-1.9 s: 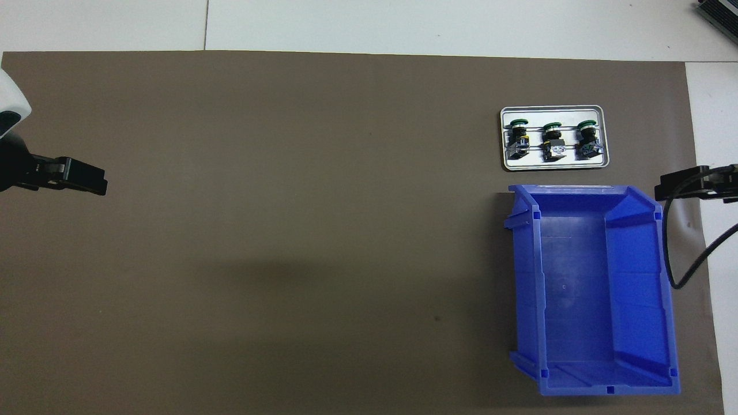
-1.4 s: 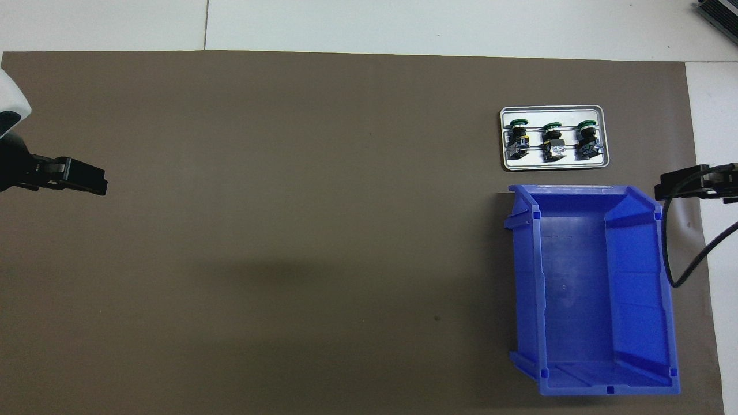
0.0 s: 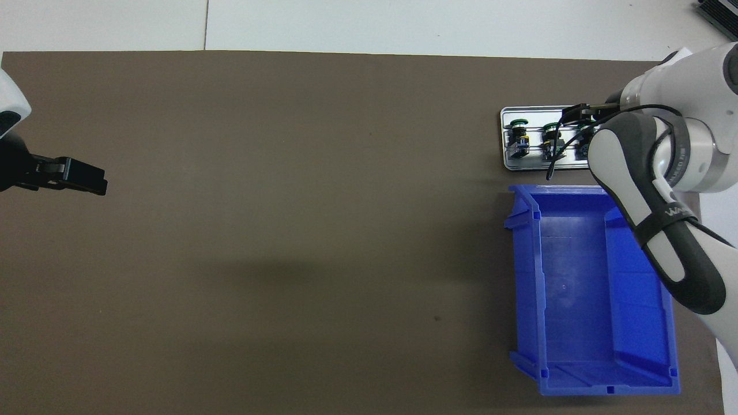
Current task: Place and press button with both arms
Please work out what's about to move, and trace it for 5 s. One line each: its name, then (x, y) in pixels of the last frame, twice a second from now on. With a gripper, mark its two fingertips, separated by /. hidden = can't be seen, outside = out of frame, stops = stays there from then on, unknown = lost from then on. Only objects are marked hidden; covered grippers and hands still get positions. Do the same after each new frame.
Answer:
green push button: (553, 142) (553, 142) (553, 142) (553, 142) (555, 141) (561, 125) hidden hidden hidden hidden hidden
robot's left gripper: (99, 186)/(34, 182) (99, 186)/(34, 182) (99, 186)/(34, 182) (99, 186)/(34, 182) (99, 186)/(34, 182) (99, 186)/(34, 182) (99, 186)/(34, 182) (99, 186)/(34, 182) (103, 186)/(38, 181) (111, 180)/(47, 174) (136, 186)/(74, 174)
robot's right gripper: (610, 121)/(566, 121) (578, 127)/(541, 129) (574, 134)/(541, 137) (571, 139)/(541, 142) (562, 139)/(546, 140) (596, 115)/(576, 113) (516, 127)/(501, 113) (413, 165)/(406, 145) (325, 220)/(321, 202) (302, 234)/(298, 216) (302, 244)/(297, 221)

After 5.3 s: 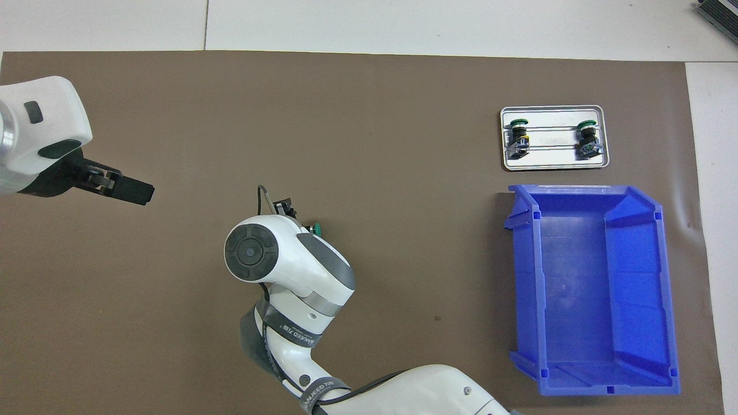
robot's left gripper: (146, 192)/(89, 172) (197, 202)/(150, 172) (269, 223)/(241, 185) (286, 229)/(276, 200) (295, 235)/(287, 210) (311, 242)/(300, 205) (312, 236)/(300, 197) (303, 222)/(289, 181) (303, 223)/(289, 182) (277, 211)/(260, 172) (248, 200)/(226, 163)
robot's right gripper: (304, 254)/(293, 215) (368, 226)/(344, 187) (492, 184)/(454, 152) (608, 166)/(559, 141) (703, 174)/(640, 162) outside/(671, 179) (716, 200)/(650, 186) (701, 199)/(636, 188) (701, 189)/(636, 183) stops

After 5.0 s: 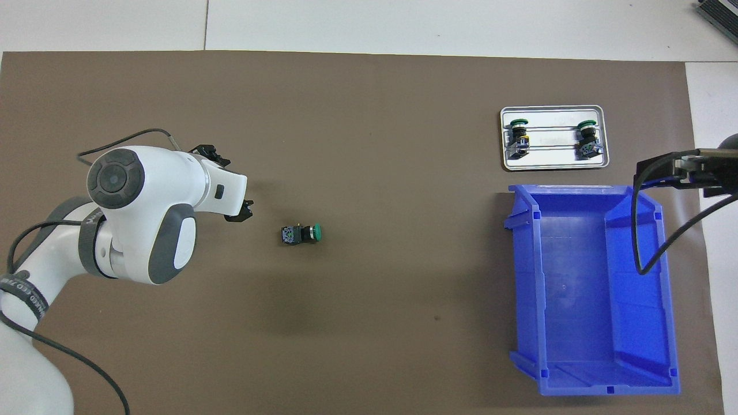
robot's left gripper: (248, 200)/(226, 163) (224, 194)/(200, 159) (197, 190)/(169, 157) (191, 189)/(163, 157) (191, 189)/(163, 157) (191, 189)/(163, 157) (191, 189)/(163, 157) (222, 195)/(198, 160) (274, 215)/(254, 178) (293, 233)/(277, 194) (310, 246)/(296, 206)

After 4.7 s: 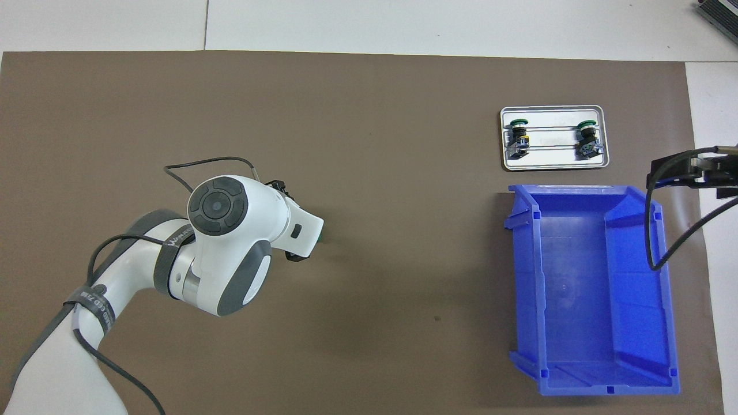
green push button: hidden hidden hidden hidden hidden hidden hidden hidden (297, 199) (286, 201) (270, 202)
robot's left gripper: (304, 240)/(289, 200) (312, 250)/(299, 210) (314, 249)/(303, 211) (318, 250)/(307, 213) (319, 251)/(310, 218) (319, 246)/(312, 221) (316, 239)/(312, 222) (312, 235)/(308, 221) (310, 214)/(304, 201) (278, 192)/(273, 180) (264, 192)/(260, 179)

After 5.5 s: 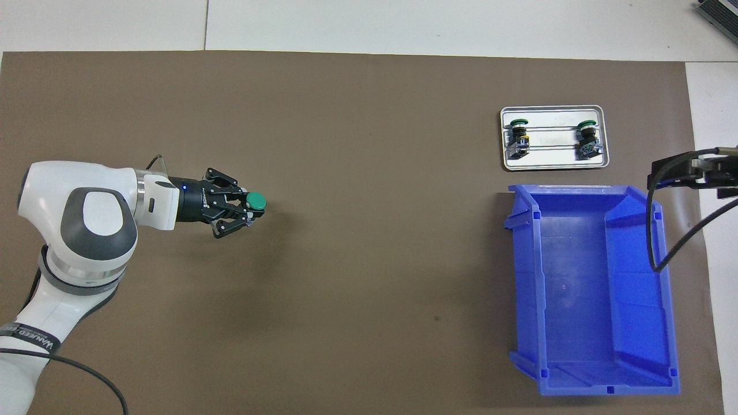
green push button: (255, 204) (251, 220) (245, 238) (241, 237) (272, 236) (299, 246) (313, 262) (318, 267) (320, 275) (323, 280) (326, 283)
robot's left gripper: (260, 209)/(257, 196) (268, 227)/(265, 213) (250, 243)/(247, 229) (248, 241)/(245, 226) (279, 238)/(276, 223) (312, 245)/(308, 230) (321, 265)/(319, 251) (325, 270)/(322, 256) (326, 278)/(324, 263) (331, 283)/(330, 268) (333, 287)/(332, 272)

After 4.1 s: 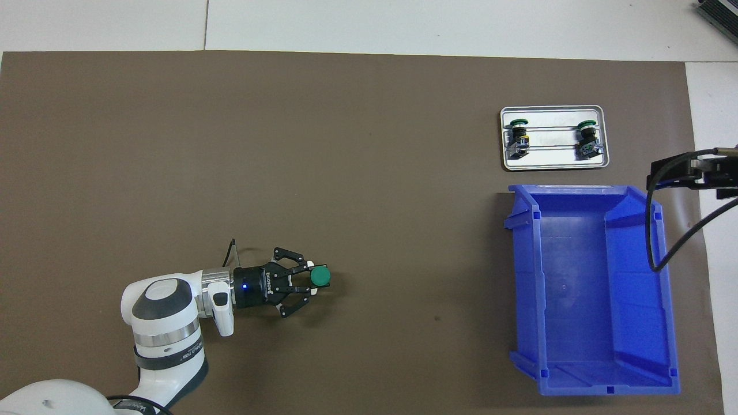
green push button: (321, 277) (324, 280) (327, 284) (325, 243) (329, 203) (336, 165) (340, 180) (341, 208) (336, 226) (336, 234) (336, 235)
robot's left gripper: (327, 280)/(325, 265) (332, 284)/(330, 268) (334, 288)/(332, 273) (331, 254)/(328, 239) (334, 181)/(329, 166) (343, 155)/(336, 140) (352, 195)/(346, 178) (345, 229)/(339, 212) (340, 240)/(335, 221) (340, 246)/(331, 217) (340, 249)/(330, 216)

